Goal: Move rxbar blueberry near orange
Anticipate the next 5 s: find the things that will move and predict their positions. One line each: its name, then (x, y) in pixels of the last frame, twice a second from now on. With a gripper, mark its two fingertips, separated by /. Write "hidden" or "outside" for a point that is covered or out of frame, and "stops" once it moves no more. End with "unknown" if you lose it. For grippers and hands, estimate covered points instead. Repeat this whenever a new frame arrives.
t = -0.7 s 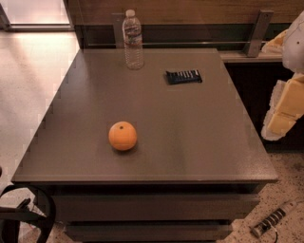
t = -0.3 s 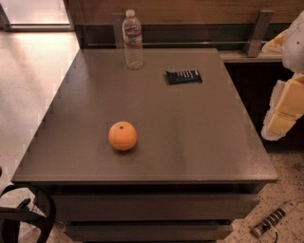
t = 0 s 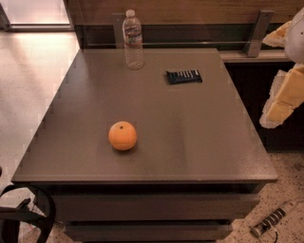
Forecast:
robot gripper with yellow fingers: (266, 124)/(264, 41) (260, 92)/(268, 18) (249, 77)/(262, 13) (238, 74)/(251, 19) (225, 80)/(236, 36) (222, 79)/(233, 37) (209, 80)/(219, 43) (203, 83)/(214, 48) (195, 86)/(206, 53) (187, 90)/(196, 59) (182, 93)/(190, 61)

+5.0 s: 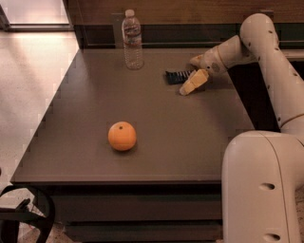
dark blue snack bar: (184, 77) (184, 77) (185, 76) (186, 75) (188, 74) (200, 69) (213, 64) (214, 74) (196, 95) (181, 112) (174, 119)
robot gripper with yellow fingers: (182, 93)/(190, 61) (180, 90)/(188, 63) (180, 83)/(185, 66) (180, 77)/(183, 67) (182, 76)/(184, 66) (194, 71)/(196, 61) (207, 67)/(209, 55) (206, 78)/(208, 63) (189, 101)/(188, 85) (174, 119)/(171, 102) (169, 127)/(164, 109)

